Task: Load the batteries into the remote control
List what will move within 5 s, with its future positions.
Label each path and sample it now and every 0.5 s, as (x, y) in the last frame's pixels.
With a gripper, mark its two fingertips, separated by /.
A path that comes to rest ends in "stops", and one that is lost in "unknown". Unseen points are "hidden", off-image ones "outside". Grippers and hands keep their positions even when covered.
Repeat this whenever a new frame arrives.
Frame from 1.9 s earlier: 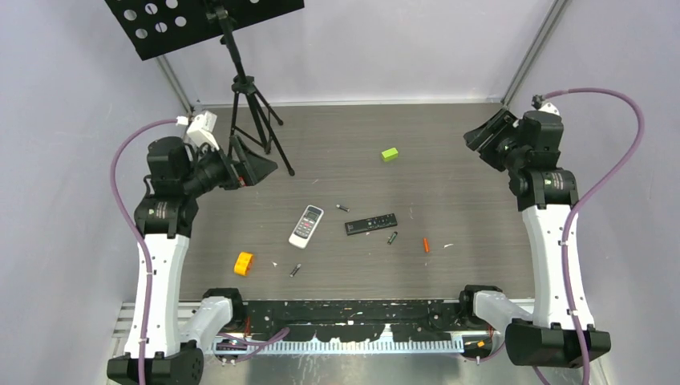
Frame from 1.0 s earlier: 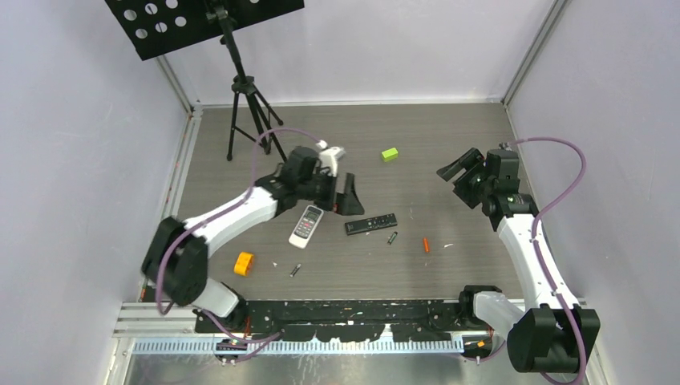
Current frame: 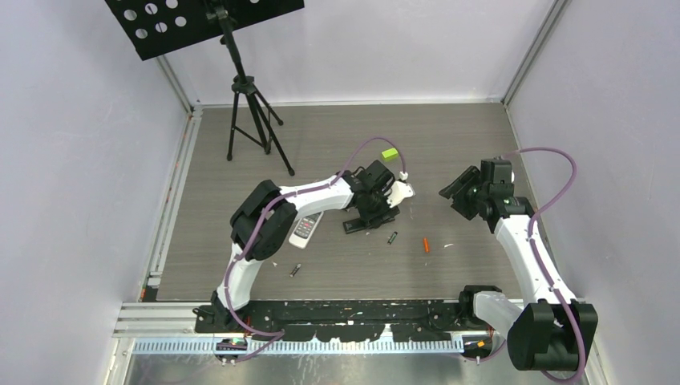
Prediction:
black remote control: (371, 224) (370, 221) (362, 186) (367, 157) (368, 150) (367, 153) (367, 157) (365, 163) (361, 171) (357, 166) (351, 149)
robot's left gripper: (373, 214)/(379, 227) (373, 214)/(379, 223) (361, 179)/(368, 180) (375, 151)/(377, 148) (374, 145)/(374, 142) (370, 146)/(372, 142) (368, 151)/(372, 144) (355, 162)/(368, 157) (357, 174)/(361, 172) (359, 161)/(360, 160) (345, 138)/(346, 138)
robot's right gripper: (442, 193)/(453, 205) (440, 192)/(451, 204) (411, 181)/(424, 193) (369, 179)/(378, 189) (365, 165)/(371, 174) (356, 166)/(361, 174) (351, 171)/(355, 174) (353, 196)/(363, 193) (356, 201)/(368, 197) (350, 191)/(373, 187) (356, 160)/(363, 170)

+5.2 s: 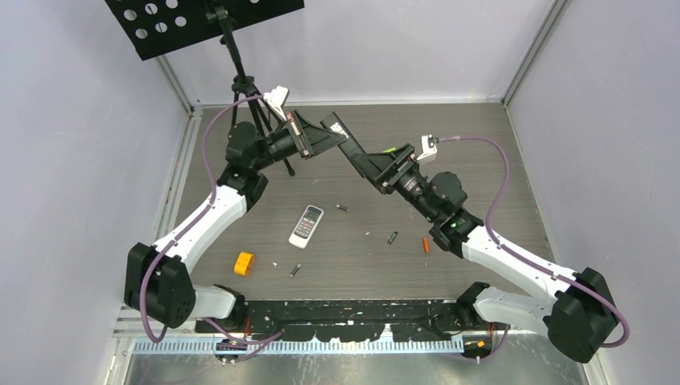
black remote control: (348, 144) (349, 142) (351, 145) (348, 144) (344, 144) (343, 144) (339, 152) (330, 165) (333, 178) (339, 188) (346, 190)
black battery cover: (360, 162) (361, 160) (363, 163) (362, 162) (361, 163) (362, 167) (367, 166) (372, 159) (394, 182) (403, 201) (404, 204)
robot's left gripper: (345, 137)/(345, 136) (345, 134)/(345, 133) (348, 139)/(348, 138) (343, 136)/(343, 134) (336, 136)/(337, 135) (336, 137)/(337, 136) (331, 144)/(333, 143) (325, 153)/(328, 153) (331, 171)/(333, 172) (339, 184)/(341, 185) (344, 184)/(346, 185)
robot's right gripper: (353, 156)/(358, 165) (352, 152)/(352, 153) (356, 159)/(357, 159) (358, 158)/(358, 160) (359, 166)/(364, 174) (359, 165)/(361, 169) (359, 165)/(360, 168) (366, 164)/(368, 167) (401, 187)/(404, 190) (406, 202)/(416, 213) (390, 187)/(405, 198)

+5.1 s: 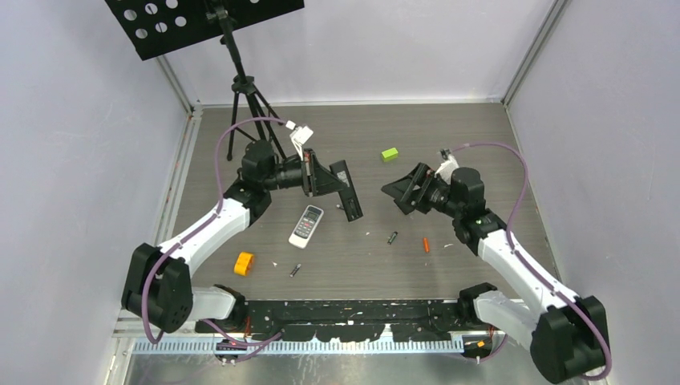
black remote control: (346, 190) (354, 194) (352, 182) (349, 180) (329, 181) (323, 187) (320, 193) (322, 195) (330, 193) (338, 188) (342, 182)
green and black battery: (392, 237) (392, 237) (392, 237) (392, 237) (392, 237) (392, 237) (391, 237) (377, 225) (359, 211) (352, 205) (348, 200)
robot's left gripper: (346, 184)/(347, 185) (354, 187)/(355, 188) (358, 180)/(359, 182) (358, 177)/(359, 177) (332, 177)/(335, 177) (327, 182)/(329, 183) (324, 190)/(327, 190) (327, 193)/(329, 193) (336, 188)/(338, 189) (347, 183)/(348, 183) (350, 179)/(351, 178)
robot's right gripper: (383, 189)/(397, 196) (351, 214)/(355, 211) (347, 203)/(348, 202) (344, 200)/(349, 197) (384, 201)/(397, 207) (391, 230)/(407, 236) (392, 234)/(396, 235) (380, 222)/(381, 222) (360, 199)/(360, 199) (350, 199)/(350, 199) (349, 193)/(349, 193)

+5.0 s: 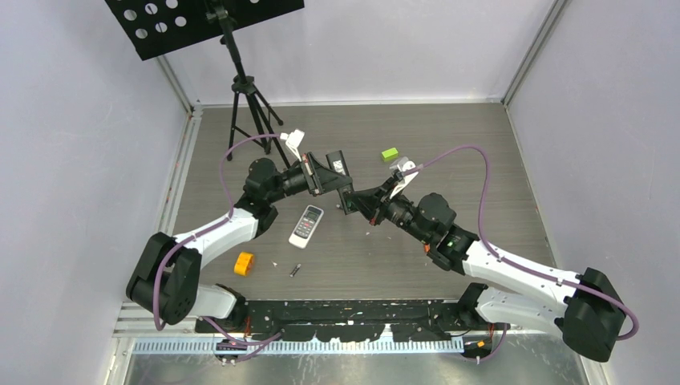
black remote control: (342, 182) (342, 182) (342, 182) (340, 181) (339, 177) (338, 170) stops
robot's left gripper: (350, 179)/(351, 178) (350, 179)/(351, 179) (350, 179)/(351, 179) (349, 178)/(349, 177) (347, 175)/(348, 174) (345, 165)/(345, 164) stops
robot's right gripper: (349, 194)/(349, 193) (345, 194)/(347, 193) (343, 195)/(346, 193) (337, 195)/(350, 186) (344, 187)/(365, 184) (343, 186)/(356, 200) (342, 178)/(351, 192) (338, 175)/(345, 189) (337, 174)/(342, 185) (338, 176)/(340, 182) (339, 177)/(346, 187)

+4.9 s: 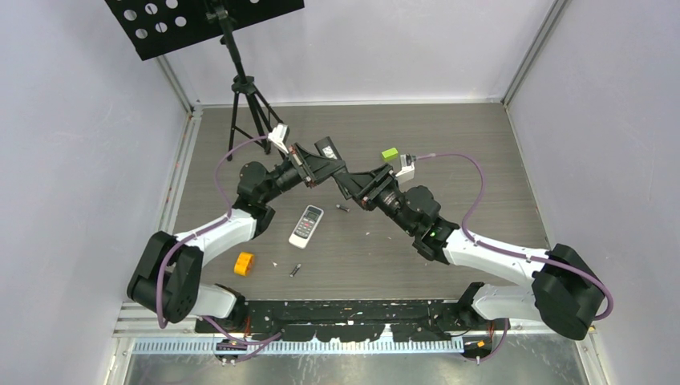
black remote control: (337, 168) (336, 175) (331, 183) (331, 181) (335, 182) (335, 180) (339, 183) (361, 200) (384, 216) (392, 219) (393, 219)
green and black battery: hidden (340, 193) (333, 201) (332, 199) (336, 199) (337, 197) (341, 200) (361, 216) (382, 231) (390, 234) (391, 234)
orange battery: hidden (426, 245) (426, 245) (426, 245) (426, 245) hidden (426, 245) hidden (404, 223) (399, 228) (397, 232)
robot's left gripper: (344, 163)/(344, 162) (343, 171)/(343, 171) (339, 180)/(339, 181) (337, 177)/(338, 178) (342, 178)/(343, 178) (342, 176)/(343, 177) (342, 176)/(343, 176) (356, 189)/(358, 188) (391, 218)/(393, 217) (398, 219)/(400, 218) (400, 218)/(401, 217)
robot's right gripper: (337, 175)/(340, 182) (368, 180)/(378, 188) (384, 206)/(402, 210) (385, 205)/(405, 209) (425, 231)/(442, 236) (427, 247)/(437, 250) (424, 244)/(433, 247) (426, 245)/(426, 245) (409, 229)/(410, 229) (398, 232)/(398, 232) (397, 238)/(398, 238)

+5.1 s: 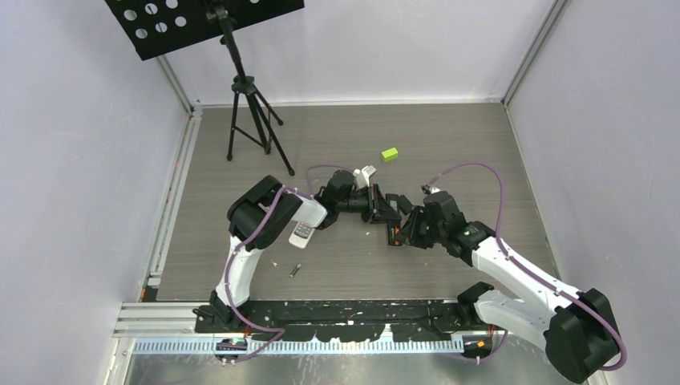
black remote control: (393, 219) (392, 217) (388, 210) (382, 186) (382, 184) (382, 184) (381, 183) (378, 190) (351, 192) (341, 192) (340, 192)
green and black battery: (391, 234) (391, 232) (389, 224) (386, 199) (386, 197) (387, 197) (385, 196) (383, 205) (355, 208) (346, 208) (344, 207)
orange battery: (397, 233) (397, 232) (395, 223) (392, 197) (392, 195) hidden (390, 194) (388, 204) (360, 207) (350, 206) (349, 205)
robot's left gripper: (400, 219)/(401, 217) (400, 218)/(402, 216) (393, 209)/(394, 206) (390, 182)/(390, 179) (389, 179)/(389, 176) (391, 180)/(390, 177) (392, 180)/(392, 177) (386, 185)/(386, 183) (356, 189)/(358, 187) (346, 188)/(347, 187) (346, 189)/(346, 187)
robot's right gripper: (397, 238)/(399, 239) (393, 236)/(405, 239) (387, 211)/(407, 223) (390, 190)/(401, 208) (392, 186)/(394, 197) (389, 189)/(390, 195) (388, 189)/(389, 197) (387, 194)/(394, 206) (388, 192)/(408, 200) (403, 209)/(426, 209) (402, 208)/(424, 208)

